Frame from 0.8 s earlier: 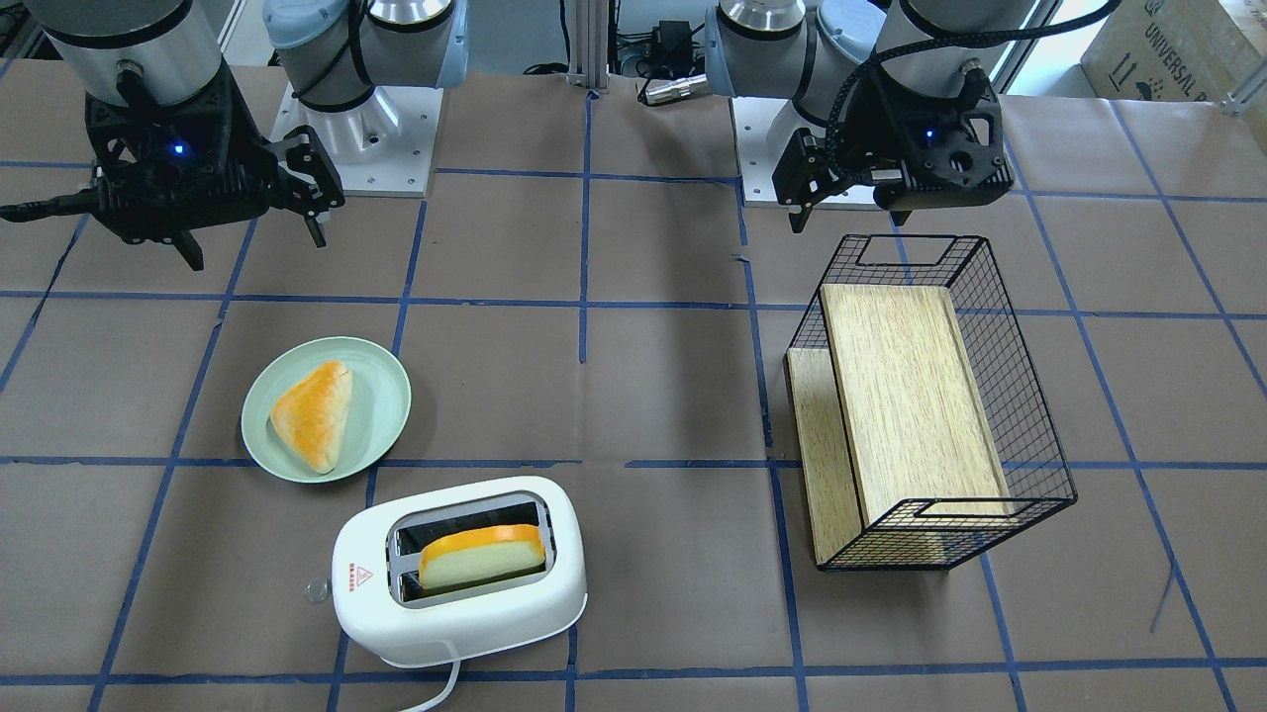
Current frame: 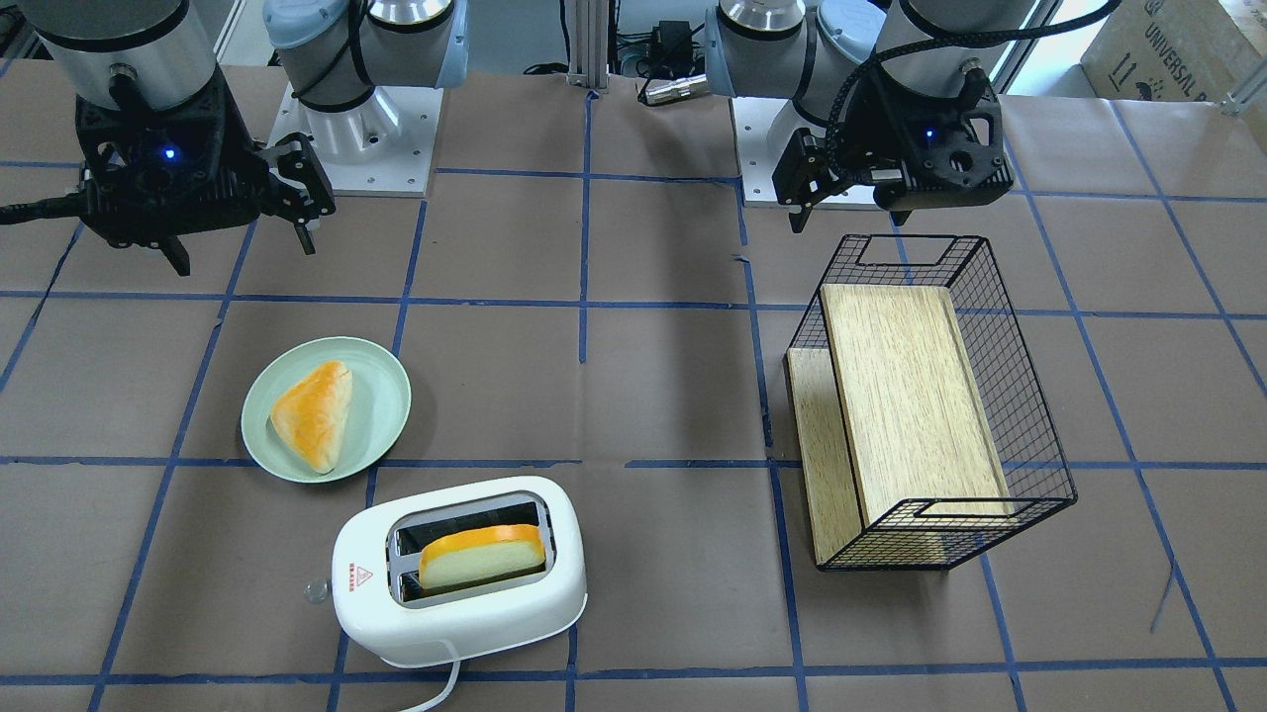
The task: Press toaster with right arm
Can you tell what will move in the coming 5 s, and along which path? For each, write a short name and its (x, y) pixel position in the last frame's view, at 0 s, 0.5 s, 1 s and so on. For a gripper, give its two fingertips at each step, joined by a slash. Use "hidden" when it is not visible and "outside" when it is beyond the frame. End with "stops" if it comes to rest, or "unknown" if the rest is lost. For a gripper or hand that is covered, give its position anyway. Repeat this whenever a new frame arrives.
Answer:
left gripper: (186, 275)/(311, 253) (199, 325)/(288, 307) (225, 406)/(285, 390) (254, 490)/(285, 477) (281, 565)/(286, 555) (292, 577)/(297, 568) (304, 589)/(307, 581) (312, 595)/(315, 587) (318, 598)/(320, 590) (324, 600)/(326, 592) (327, 602)/(329, 594)

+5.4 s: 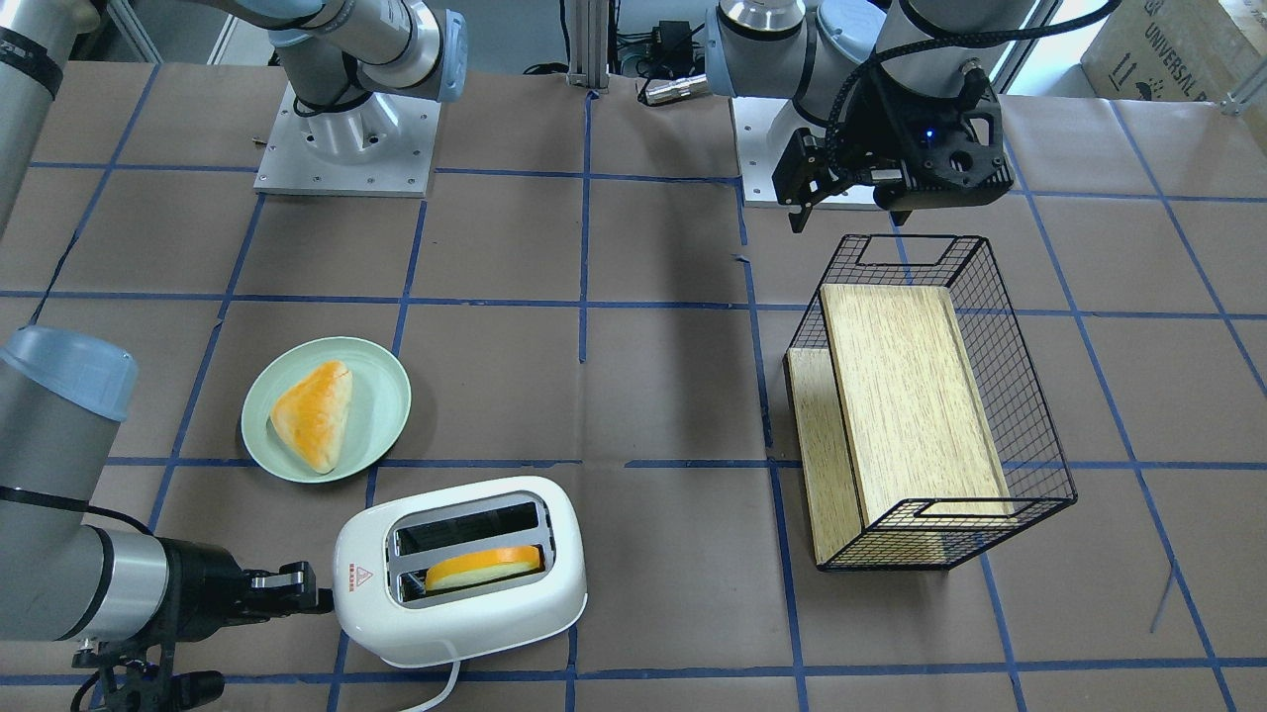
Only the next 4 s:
left gripper: (329, 603)/(331, 595) (330, 607)/(332, 599) (303, 614)/(305, 596) (266, 530)/(305, 507) (226, 422)/(312, 396) (194, 329)/(315, 300) (181, 269)/(308, 244) (194, 267)/(319, 240) (209, 271)/(332, 241)

